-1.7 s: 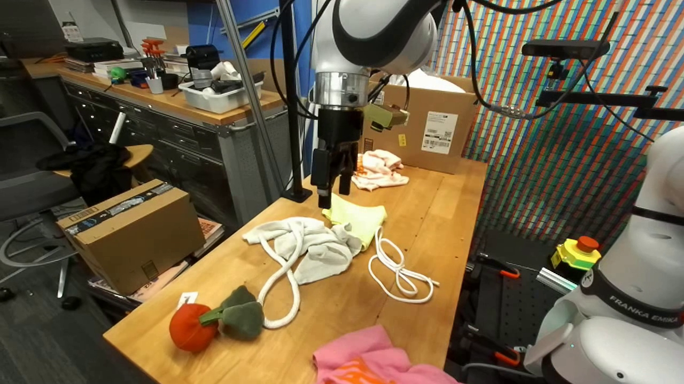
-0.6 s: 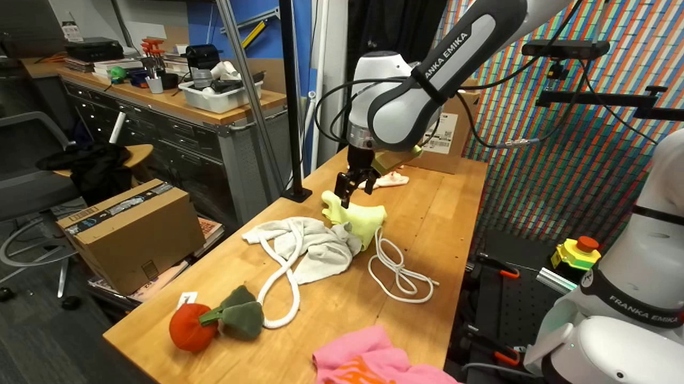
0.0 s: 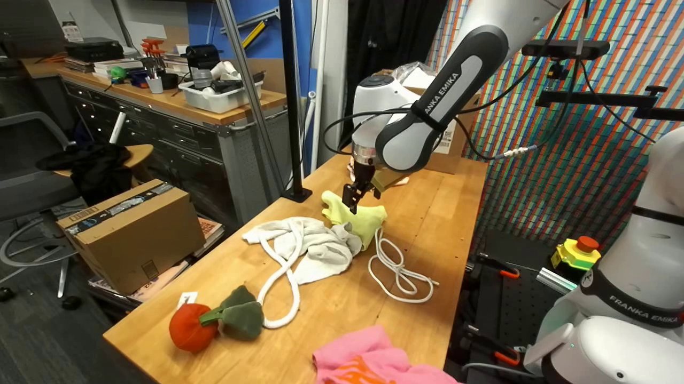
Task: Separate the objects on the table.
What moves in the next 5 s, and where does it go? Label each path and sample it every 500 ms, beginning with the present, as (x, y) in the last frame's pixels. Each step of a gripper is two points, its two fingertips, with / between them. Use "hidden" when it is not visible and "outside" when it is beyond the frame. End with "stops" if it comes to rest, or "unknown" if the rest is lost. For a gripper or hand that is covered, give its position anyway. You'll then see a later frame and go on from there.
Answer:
yellow cloth: (356, 220) (356, 220) (356, 220) (357, 220) (358, 213) (364, 205) (373, 203) (385, 202) (393, 199) (402, 200) (413, 202)
gripper: (376, 197)/(354, 212) (376, 205)/(354, 219) (379, 212)/(356, 225) (381, 219)/(358, 231) (385, 216)/(361, 227) (400, 204)/(376, 213) (417, 209)/(393, 216) (431, 205)/(406, 211) (443, 192)/(418, 197) (453, 195)/(427, 201) (465, 201)/(438, 208)

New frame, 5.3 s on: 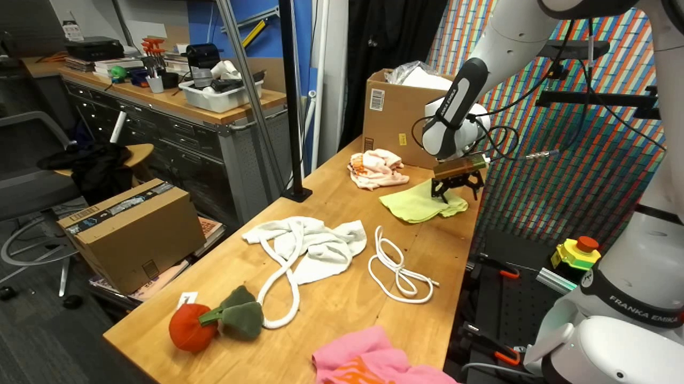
gripper: (475, 198)/(448, 204) (486, 187)/(459, 193) (490, 184)/(462, 190) (467, 154)/(440, 160) (423, 136)/(396, 144) (394, 157)/(368, 169) (375, 181)/(352, 196) (366, 201)/(352, 220) (357, 213)/(350, 235) (338, 219)/(329, 241) (339, 228)/(330, 250)

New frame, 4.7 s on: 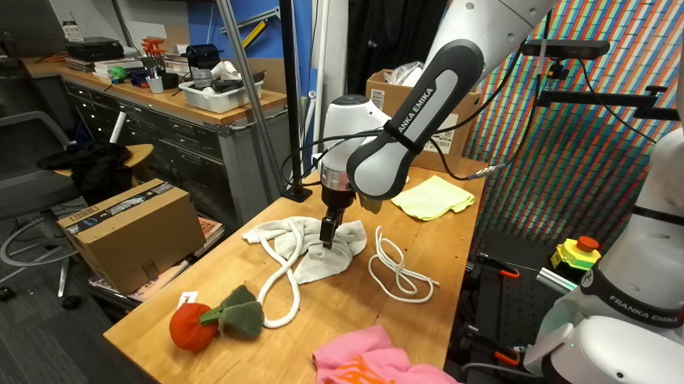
white cloth: (311, 245) (311, 245) (311, 245) (309, 238) (308, 227) (319, 219) (330, 214) stops
gripper: (337, 224)/(328, 246) (340, 230)/(331, 253) (343, 230)/(334, 253) (341, 218)/(331, 241) (344, 205)/(332, 227) (357, 198)/(345, 219) (369, 195)/(356, 216) (371, 197)/(358, 218) (363, 196)/(350, 217) (357, 183)/(342, 203) (348, 198)/(334, 221)

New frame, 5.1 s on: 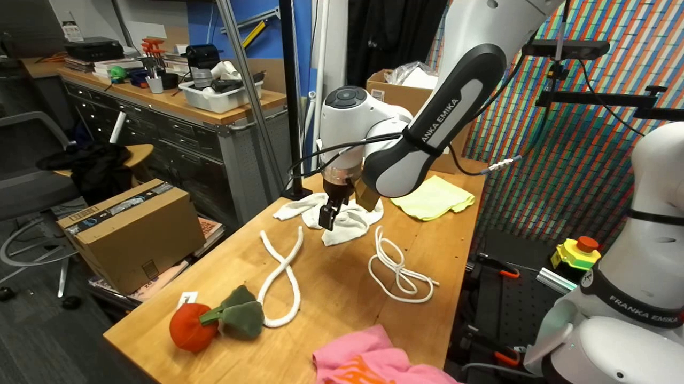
thick white rope: (281, 277) (281, 277) (281, 277) (281, 277) (281, 277) (281, 277) (281, 277) (282, 277) (286, 277) (293, 275) (299, 273)
gripper: (344, 204)/(330, 227) (327, 221)/(311, 248) (323, 236)/(308, 266) (320, 254)/(304, 286) (312, 270)/(295, 303) (304, 275)/(283, 308) (309, 277)/(287, 306) (316, 272)/(293, 298) (325, 271)/(302, 297) (337, 266)/(314, 291) (348, 259)/(326, 284)

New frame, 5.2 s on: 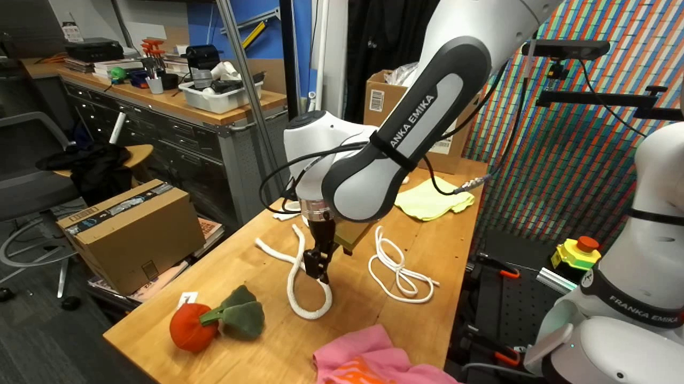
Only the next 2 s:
gripper: (348, 254)/(326, 280) (359, 202)/(340, 228) (379, 132)/(360, 143) (401, 89)/(390, 84) (408, 96)/(407, 89)

